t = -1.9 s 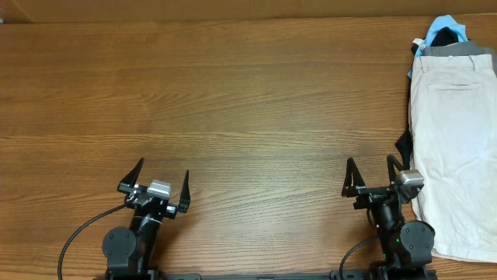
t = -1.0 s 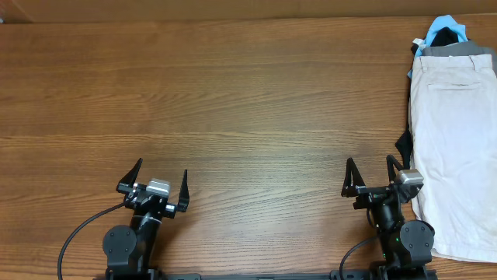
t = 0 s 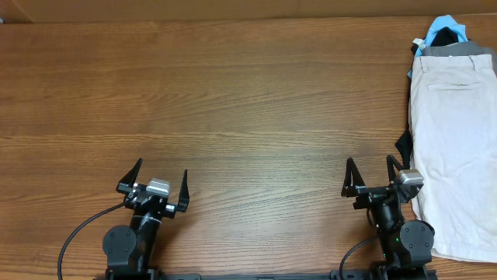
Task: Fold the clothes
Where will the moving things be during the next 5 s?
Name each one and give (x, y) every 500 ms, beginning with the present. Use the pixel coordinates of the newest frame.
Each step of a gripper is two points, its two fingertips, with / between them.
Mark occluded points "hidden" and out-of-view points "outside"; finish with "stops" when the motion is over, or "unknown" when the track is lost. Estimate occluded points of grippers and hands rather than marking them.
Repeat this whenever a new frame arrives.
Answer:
robot's left gripper: (143, 160)/(185, 171) (143, 160)/(185, 171) (141, 160)/(183, 170) (144, 155)/(187, 166) (138, 108)/(183, 122) (150, 55)/(189, 65) (164, 69)/(197, 73) (170, 80)/(201, 81) (176, 86)/(205, 87) stops
robot's right gripper: (350, 160)/(387, 157) (350, 160)/(387, 157) (350, 160)/(387, 157) (348, 159)/(384, 149) (366, 147)/(412, 135) (381, 99)/(433, 102) (382, 94)/(424, 102) (407, 116)/(442, 128) (409, 119)/(440, 128) (411, 126)/(437, 131) (409, 130)/(436, 135)

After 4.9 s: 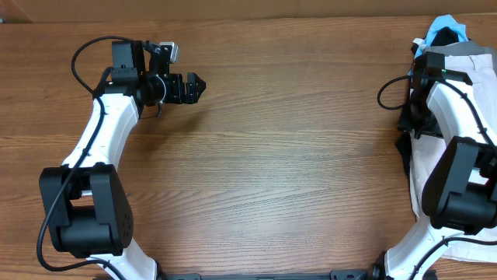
beige shorts: (458, 156) (458, 156) (458, 156) (430, 147) (384, 134) (326, 147) (269, 159) (269, 159) (269, 159) (269, 159) (266, 156)
robot's left gripper: (175, 84)/(205, 85) (173, 84)/(203, 85) (173, 84)/(203, 85) (170, 83)/(194, 82) (121, 59)/(149, 53) (104, 65)/(137, 56) (127, 69)/(160, 66) (169, 93)/(200, 93) (173, 103)/(199, 102) (175, 102)/(194, 102) (186, 94)/(187, 94)
robot's right gripper: (412, 130)/(438, 135) (403, 136)/(426, 140) (418, 142)/(424, 143) (420, 129)/(420, 129) (317, 92)/(318, 92) (187, 145)/(210, 131) (258, 92)/(288, 88) (318, 61)/(348, 60) (318, 73)/(341, 72) (312, 82)/(334, 81) (315, 82)/(330, 81)

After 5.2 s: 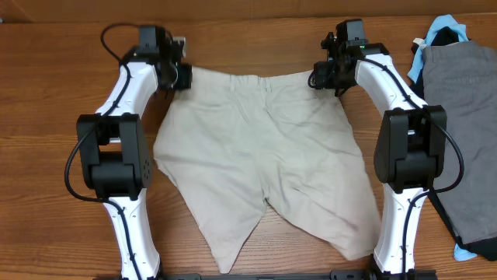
beige shorts: (265, 154) (253, 141) (248, 136) (248, 136) (248, 136) (257, 134) (287, 120) (294, 117) stops
robot's left gripper: (188, 75)/(188, 75) (176, 32)/(209, 35) (165, 43)/(201, 42) (164, 51)/(201, 50) (164, 52)/(201, 50) (175, 38)/(211, 40) (193, 31)/(227, 38) (197, 52)/(228, 60) (196, 71)/(222, 78) (204, 83)/(205, 83) (209, 74)/(209, 74)
robot's right gripper: (314, 81)/(329, 81) (305, 77)/(325, 78) (307, 95)/(330, 99) (281, 126)/(305, 128) (276, 152)/(299, 154) (290, 146)/(309, 151) (345, 97)/(361, 104) (327, 78)/(352, 88) (313, 86)/(340, 94) (311, 94)/(336, 101) (290, 108)/(313, 112)

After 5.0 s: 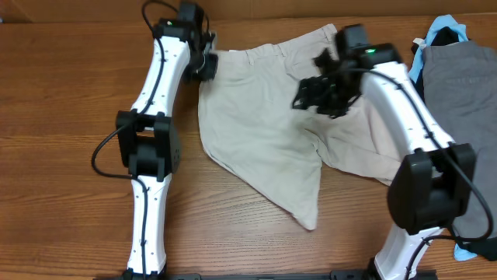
beige shorts: (295, 117) (286, 99) (286, 99) (285, 100) (258, 108) (273, 103) (274, 104) (274, 106) (263, 105) (276, 105) (276, 105)
robot's left gripper: (209, 74)/(209, 74) (221, 28)/(221, 28) (221, 25)/(221, 25) (216, 28)/(216, 28) (175, 50)/(175, 50) (194, 58)/(194, 58) (199, 58)/(199, 58) stops
robot's right gripper: (290, 108)/(313, 112) (249, 138)/(276, 134) (254, 174)/(281, 173) (267, 188)/(267, 188) (313, 150)/(313, 150) (327, 101)/(327, 101) (313, 118)/(331, 122) (274, 166)/(298, 165) (305, 142)/(330, 144) (261, 170)/(285, 166) (266, 177)/(287, 172)

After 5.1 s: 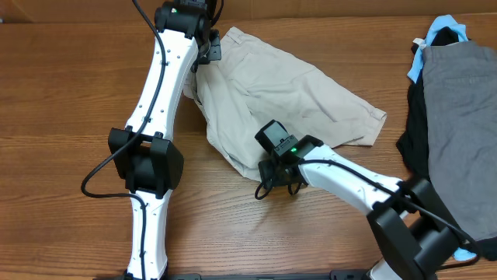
beige shorts: (276, 105) (276, 105) (279, 103) (278, 101) (267, 105) (265, 113) (259, 112) (259, 106) (253, 103) stops
robot's left gripper: (200, 57)/(200, 57) (200, 57)/(200, 57) (198, 62)/(198, 62) (178, 41)/(178, 41) (163, 43)/(163, 43) (162, 71)/(163, 71) (179, 65)/(179, 65) (184, 40)/(197, 38) (179, 48)/(215, 44) (185, 69)/(222, 74) (174, 61)/(211, 69)
robot's right gripper: (266, 178)/(287, 174) (265, 181)/(282, 175) (291, 194)/(291, 194) (344, 141)/(344, 141) (368, 126)/(368, 126) (364, 132)/(364, 132) (350, 104)/(350, 104) (349, 79)/(349, 79) (335, 89)/(368, 98) (333, 98)/(363, 112) (325, 101)/(354, 113)

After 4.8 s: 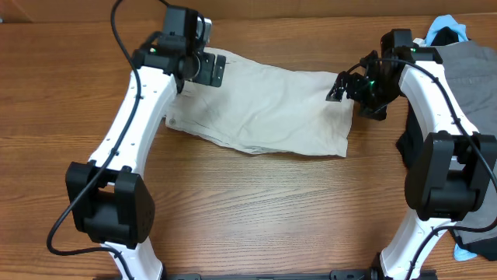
beige shorts: (252, 103) (252, 103) (252, 103) (252, 103) (252, 103) (262, 103) (251, 104) (234, 105) (250, 107) (265, 109) (277, 112)
robot's left gripper: (181, 62)/(218, 70) (159, 64)/(194, 69) (166, 85)/(196, 91) (150, 78)/(181, 83) (161, 92)/(189, 96) (183, 99)/(200, 100) (192, 109)/(193, 109) (167, 85)/(168, 85) (183, 85)/(185, 85) (236, 86)/(238, 87) (285, 94)/(286, 95)
robot's right gripper: (328, 99)/(356, 113) (309, 104)/(335, 110) (312, 108)/(337, 113) (313, 111)/(339, 115) (313, 111)/(339, 116) (313, 111)/(339, 115) (316, 108)/(316, 108) (312, 105)/(312, 105) (306, 122)/(306, 122) stops

